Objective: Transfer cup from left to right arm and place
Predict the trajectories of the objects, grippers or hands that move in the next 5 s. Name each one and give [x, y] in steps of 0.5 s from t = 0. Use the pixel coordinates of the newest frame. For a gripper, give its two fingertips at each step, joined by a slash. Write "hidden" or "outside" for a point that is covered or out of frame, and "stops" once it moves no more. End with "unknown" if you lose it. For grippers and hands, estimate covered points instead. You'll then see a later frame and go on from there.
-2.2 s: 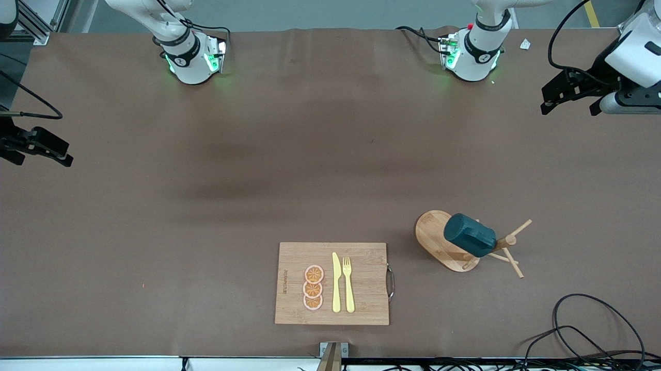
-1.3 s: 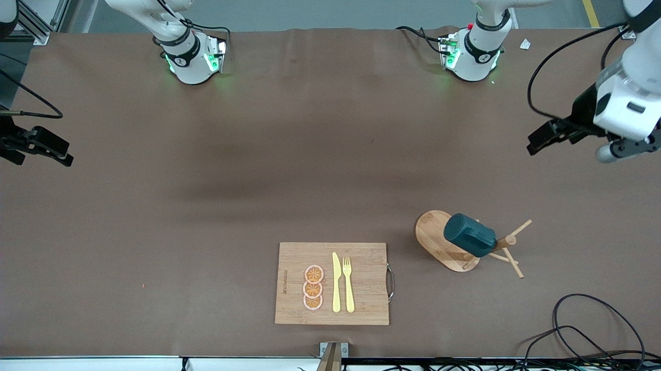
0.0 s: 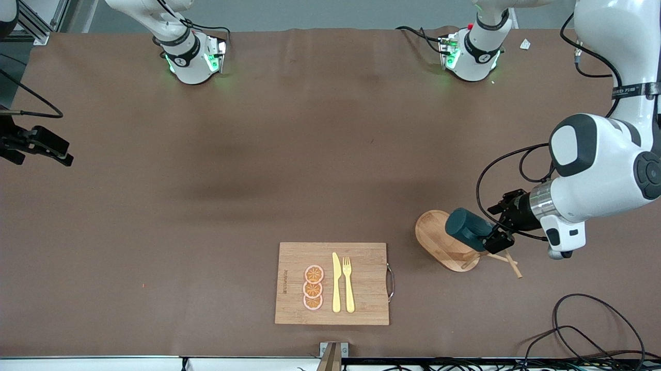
dark teal cup: [469, 229] [468, 228] [467, 227] [465, 227] [438, 219] [383, 197] [345, 185] [322, 182] [309, 183] stops
robot's left gripper: [478, 241]/[489, 213] [473, 243]/[484, 215] [468, 243]/[479, 216] [466, 243]/[475, 218] [445, 239]/[456, 213] [375, 208]/[391, 185] [331, 195]/[353, 179] [308, 185]/[331, 175] [299, 192]/[324, 188] [295, 180]/[321, 177] [293, 143]/[317, 135]
robot's right gripper: [25, 161]/[70, 162] [25, 161]/[70, 162] [25, 161]/[70, 162] [25, 161]/[70, 162] [25, 161]/[70, 162] [25, 161]/[70, 162] [27, 161]/[71, 162] [41, 163]/[85, 163] [58, 170]/[100, 170] [79, 187]/[117, 186] [106, 192]/[142, 193]

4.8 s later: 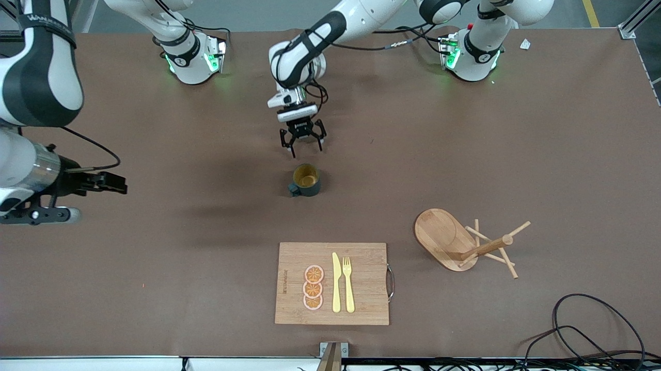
dark teal cup: [306, 180] [306, 180] [306, 180] [306, 180] [306, 180] [305, 181] [291, 186] [236, 206] [190, 219] [144, 231] [151, 228]
robot's left gripper: [295, 157]/[320, 150] [291, 121]/[315, 108] [327, 126]/[354, 107] [403, 164]/[437, 147] [479, 184]/[520, 175] [554, 182]/[600, 177] [589, 150]/[638, 147] [578, 132]/[625, 130] [562, 124]/[608, 121] [552, 123]/[597, 121] [546, 122]/[591, 121]
robot's right gripper: [87, 192]/[124, 190] [149, 196]/[183, 202] [189, 194]/[220, 204] [248, 177]/[275, 190] [300, 172]/[321, 189] [308, 183]/[318, 191] [307, 188]/[308, 189] [232, 217]/[233, 218] [163, 232]/[164, 233] [146, 236]/[148, 237] [149, 238]/[149, 240]

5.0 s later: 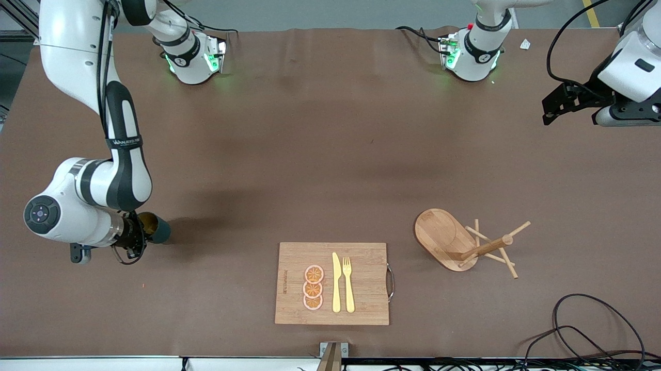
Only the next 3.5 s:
robot's right gripper: [148, 238]/[149, 239] [150, 236]/[150, 238] [137, 219]/[135, 240] [94, 209]/[111, 236] [45, 192]/[79, 196] [38, 158]/[77, 155] [34, 161]/[74, 158] [41, 162]/[83, 159]

